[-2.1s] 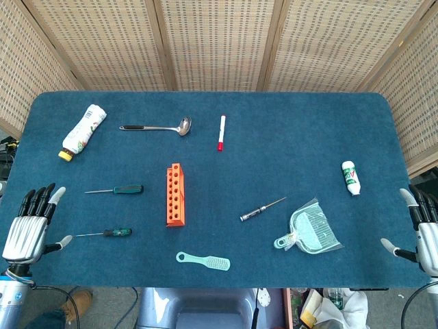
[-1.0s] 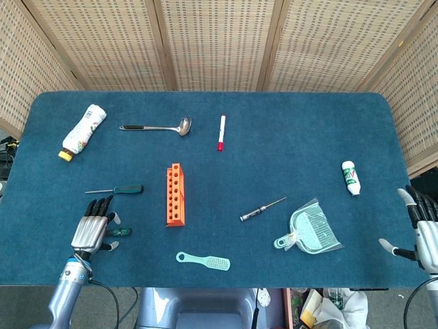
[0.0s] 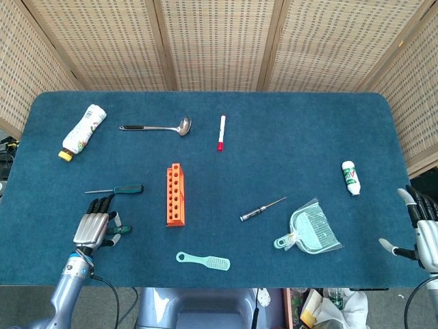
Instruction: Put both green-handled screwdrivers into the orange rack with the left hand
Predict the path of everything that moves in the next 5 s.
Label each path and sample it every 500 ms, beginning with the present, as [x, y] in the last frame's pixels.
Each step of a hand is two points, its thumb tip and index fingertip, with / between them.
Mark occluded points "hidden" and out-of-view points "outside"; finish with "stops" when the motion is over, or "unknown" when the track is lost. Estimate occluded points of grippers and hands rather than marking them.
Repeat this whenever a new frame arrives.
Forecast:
short green-and-black screwdriver: [109, 232] [110, 230] [116, 219] [139, 202] [169, 199] [176, 201] [179, 202] [179, 203] [179, 206] stops
left robot hand: [120, 235]/[120, 226] [120, 233]/[120, 224] [124, 223]/[123, 213] [140, 208]/[138, 196] [169, 205]/[167, 192] [177, 208]/[175, 194] [179, 209]/[178, 196] [179, 209]/[178, 197] [180, 212]/[178, 200] [179, 213]/[177, 201] [174, 216]/[174, 194]

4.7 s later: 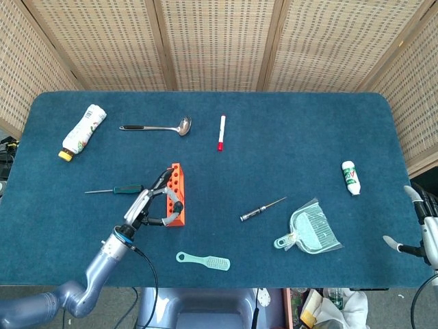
long green-handled screwdriver: [118, 190] [118, 190] [118, 190] [118, 190] [118, 190] [117, 189] [115, 176] [113, 160] [140, 160] [156, 161] [166, 162]
left robot hand: [178, 213]/[177, 202] [171, 217]/[172, 189] [154, 212]/[154, 173] [130, 204]/[130, 172] [128, 199]/[129, 179] [130, 194]/[131, 181] [121, 181]/[121, 169] [112, 165]/[111, 151] [135, 164]/[135, 149] [152, 164]/[151, 148] [162, 165]/[161, 149]

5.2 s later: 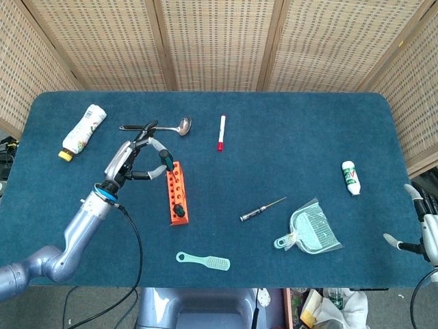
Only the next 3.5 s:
long green-handled screwdriver: [168, 163] [170, 162] [172, 162] [172, 169] [171, 175] stops
left robot hand: [165, 167]/[164, 150] [168, 166]/[166, 150] [169, 165]/[167, 150] [168, 172]/[167, 157] [168, 179]/[167, 164] [169, 181]/[168, 168] [164, 175]/[170, 162] [149, 184]/[139, 134]

